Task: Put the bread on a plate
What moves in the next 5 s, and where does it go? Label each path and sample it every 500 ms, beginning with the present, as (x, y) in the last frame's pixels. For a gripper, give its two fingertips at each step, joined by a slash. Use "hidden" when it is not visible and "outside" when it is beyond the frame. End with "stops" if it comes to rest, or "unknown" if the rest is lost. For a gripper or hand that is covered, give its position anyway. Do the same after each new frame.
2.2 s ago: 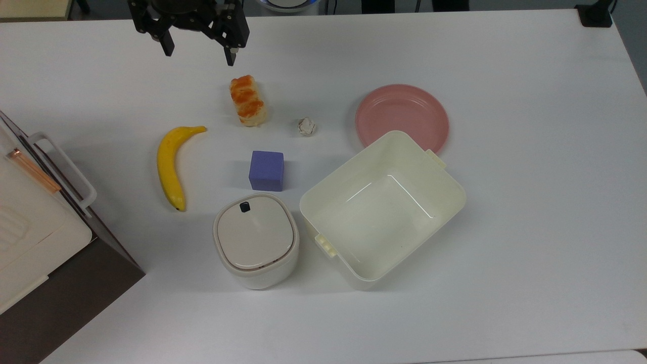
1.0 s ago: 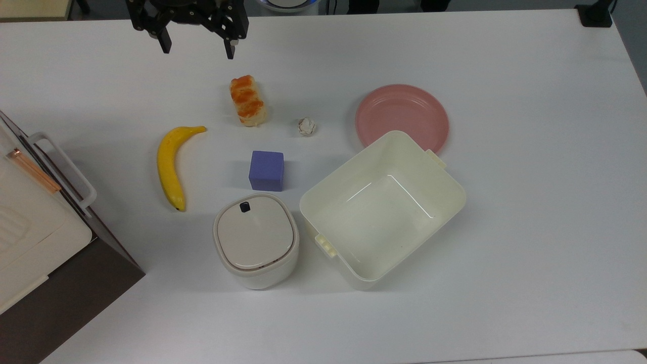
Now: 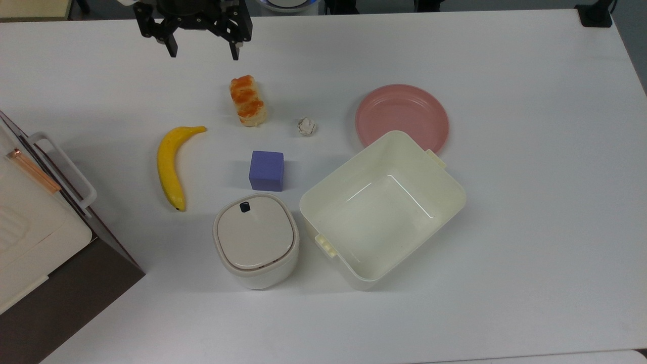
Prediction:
gripper: (178, 52)/(234, 54) (179, 48)/(235, 50) (179, 48)/(235, 50) (182, 50)/(237, 51) (208, 59)/(259, 59) (237, 78)/(282, 74) (230, 76)/(272, 74) (223, 82)/(264, 79) (225, 94)/(263, 91) (236, 96)/(246, 96) (235, 97)/(242, 96)

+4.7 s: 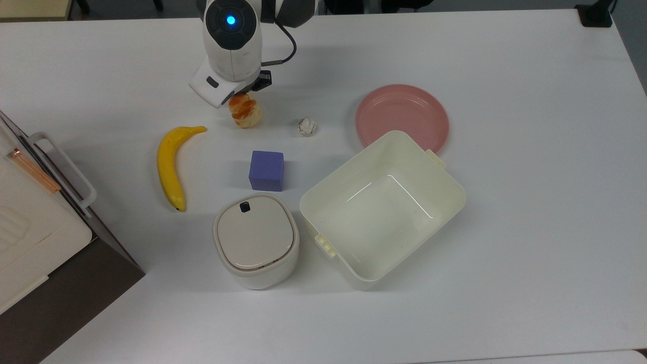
toasted bread roll: (244, 104) (245, 103) (275, 99) (335, 93) (373, 72) (386, 80) (396, 100) (390, 110) stops
gripper: (237, 97)/(244, 96) (229, 92)/(237, 92) (267, 87)/(276, 87) (330, 81)/(339, 83) (362, 59)/(369, 59) (377, 70)/(384, 70) (388, 92)/(396, 92) (376, 95)/(407, 98) (352, 83)/(386, 79) (293, 72)/(329, 61) (210, 51)/(261, 44)

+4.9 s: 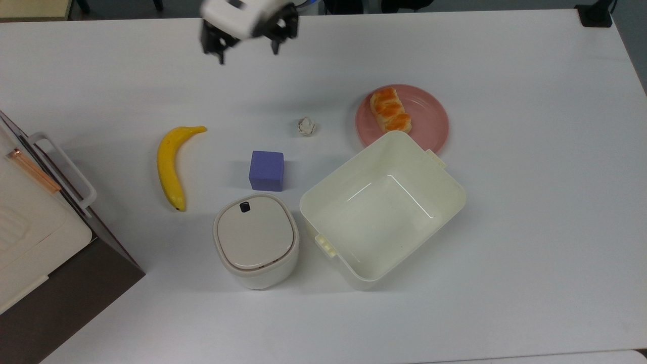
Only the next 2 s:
gripper: (223, 60)/(272, 51) (168, 28)/(225, 27) (158, 26)/(216, 26) (182, 33)/(238, 34) (191, 33)/(246, 34)

